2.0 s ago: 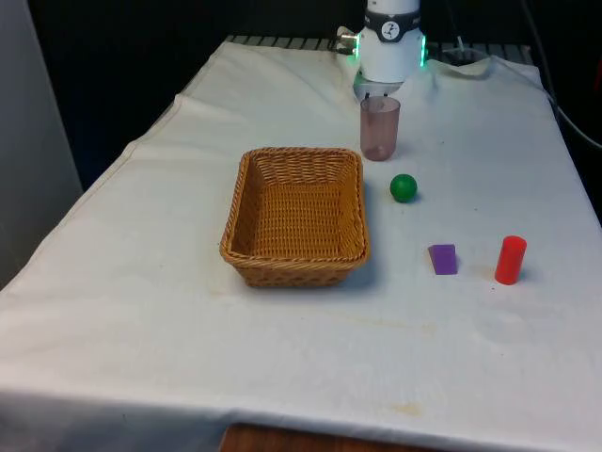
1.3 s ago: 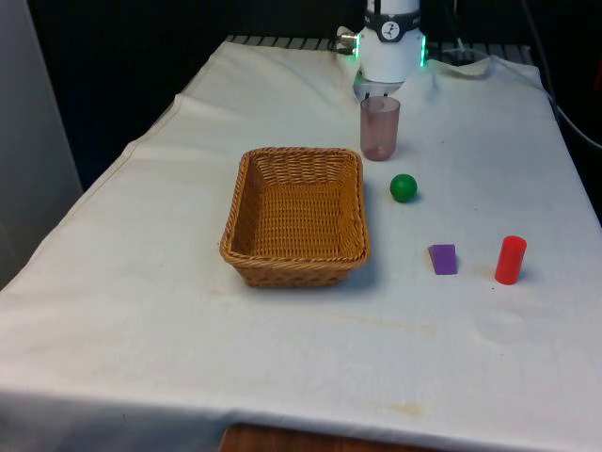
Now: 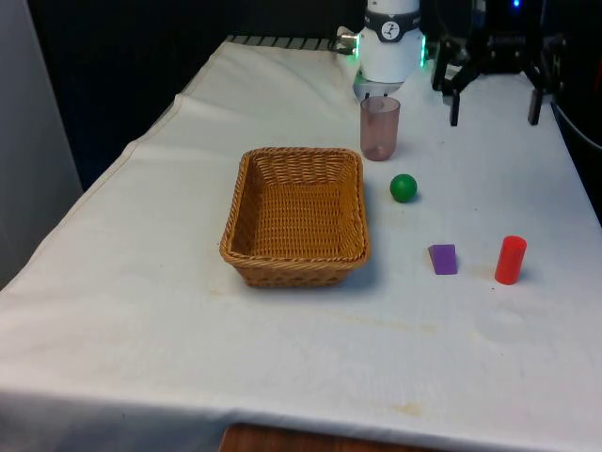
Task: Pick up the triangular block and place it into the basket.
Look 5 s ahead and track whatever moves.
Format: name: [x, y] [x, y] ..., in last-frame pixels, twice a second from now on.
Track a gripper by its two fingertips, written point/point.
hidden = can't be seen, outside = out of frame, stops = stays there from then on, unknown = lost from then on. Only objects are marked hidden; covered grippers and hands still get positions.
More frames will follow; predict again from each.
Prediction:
purple triangular block: [443, 259] [443, 259] [443, 259] [443, 259] [443, 259] [443, 259] [443, 259] [442, 259] [438, 260] [440, 244] [448, 211]
black two-finger gripper: [453, 124]/[532, 123] [439, 163]/[514, 162] [427, 196]/[498, 194] [415, 224]/[482, 222] [405, 242]/[470, 240] [401, 250]/[467, 249] [404, 251]/[469, 249] [408, 255]/[464, 253] [419, 260]/[453, 258] [426, 245]/[453, 244] [432, 213]/[461, 212]

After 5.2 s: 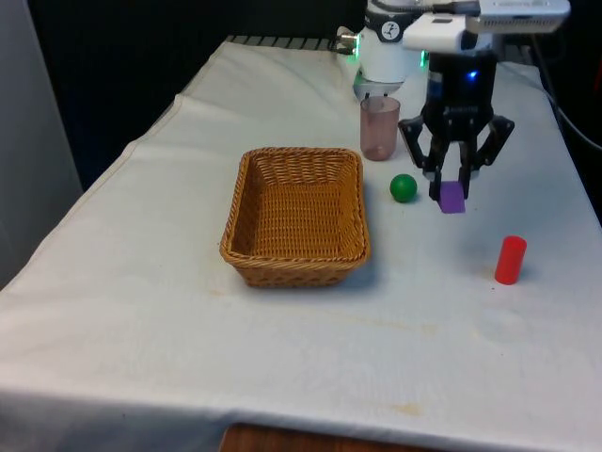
purple triangular block: [451, 197] [454, 170] [430, 175] [405, 179] [364, 186] [323, 199] [287, 212] [285, 223] [281, 226] [270, 223] [269, 228]
black two-finger gripper: [435, 199]/[464, 198] [437, 173]/[468, 172] [413, 177]/[444, 176] [389, 180]/[420, 179] [349, 187]/[377, 188] [310, 199]/[337, 201] [275, 211]/[301, 213] [273, 222]/[298, 226] [269, 225]/[306, 229] [255, 218]/[317, 222] [248, 201]/[314, 205]

